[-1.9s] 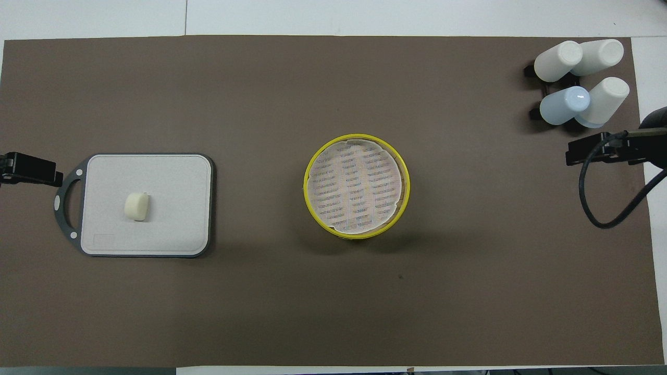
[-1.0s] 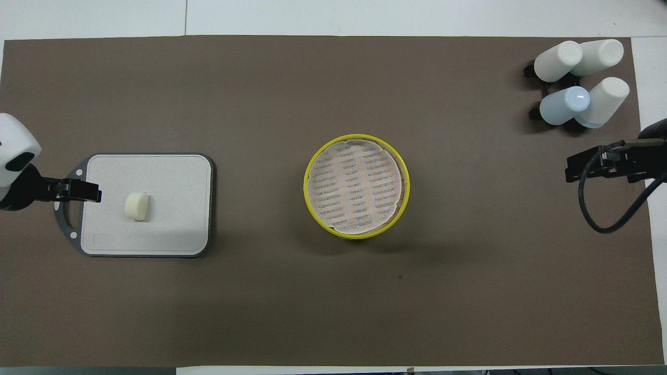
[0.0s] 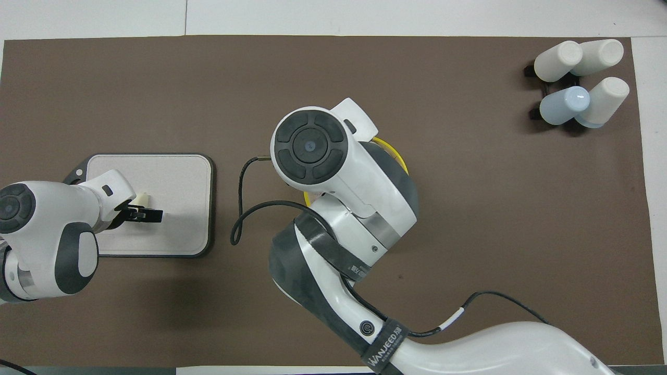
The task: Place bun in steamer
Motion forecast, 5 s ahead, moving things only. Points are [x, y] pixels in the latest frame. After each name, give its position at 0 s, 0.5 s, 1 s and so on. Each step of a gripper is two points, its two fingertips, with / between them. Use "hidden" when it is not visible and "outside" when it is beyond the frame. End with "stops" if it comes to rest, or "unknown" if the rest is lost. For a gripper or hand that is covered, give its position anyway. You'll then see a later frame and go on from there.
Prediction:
white bun: [137, 206] [137, 206] [133, 197] [119, 166] [113, 163] [144, 160] hidden hidden hidden [347, 200] [347, 200]
yellow-rimmed woven steamer lid: [356, 185] [356, 185] [356, 185] [357, 185] [362, 184] [459, 146] [555, 147] [602, 146] [594, 143] [586, 139] [503, 138]
robot's left gripper: [157, 213]/[120, 208] [150, 211]/[130, 208] [140, 204]/[128, 202] [126, 171]/[111, 171] [122, 168]/[106, 169] [168, 160]/[152, 162] [341, 191]/[327, 193] [355, 202]/[342, 204] [363, 198]/[325, 203] [211, 158]/[162, 168] [99, 166]/[46, 173]
robot's right gripper: [344, 163]/[299, 160] [329, 173]/[290, 169] [320, 181]/[295, 179] [316, 183]/[301, 182] [311, 182]/[307, 182] [396, 153]/[391, 153] [521, 148]/[517, 149] [545, 154]/[541, 155] [541, 154]/[537, 154] [537, 151]/[533, 152] [439, 146]/[435, 147]

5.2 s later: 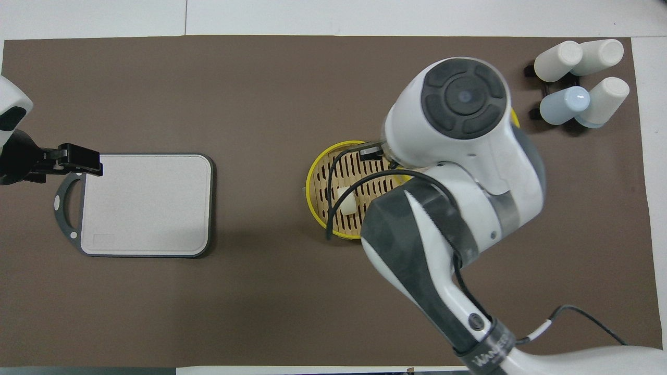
yellow-rimmed woven steamer lid: [461, 139] [377, 166] [362, 178] [360, 186] stops
robot's left gripper: [97, 169]/[42, 176] [79, 171]/[22, 179] [82, 169]/[26, 176] [68, 171]/[9, 179] [73, 179]/[14, 185] [73, 179]/[14, 185] [71, 179]/[13, 185] stops
robot's right gripper: [389, 152]/[385, 153] [324, 169]/[320, 170] [309, 181]/[305, 181] [310, 189]/[306, 189] [309, 188]/[305, 188] [307, 186]/[304, 186] [308, 188]/[304, 188] [313, 190]/[299, 190] [327, 176]/[288, 175] [361, 149]/[317, 152] [514, 116]/[462, 119]

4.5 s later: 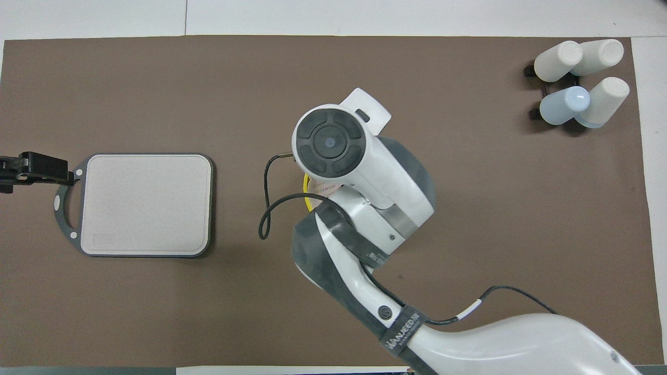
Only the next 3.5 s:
robot's right gripper: [363, 148]/[318, 152] [516, 116]/[463, 119] [617, 146]/[559, 145] [619, 149]/[561, 149] [627, 144]/[568, 142] [643, 149]/[583, 145] [646, 152]/[586, 147] [649, 151]/[589, 146]

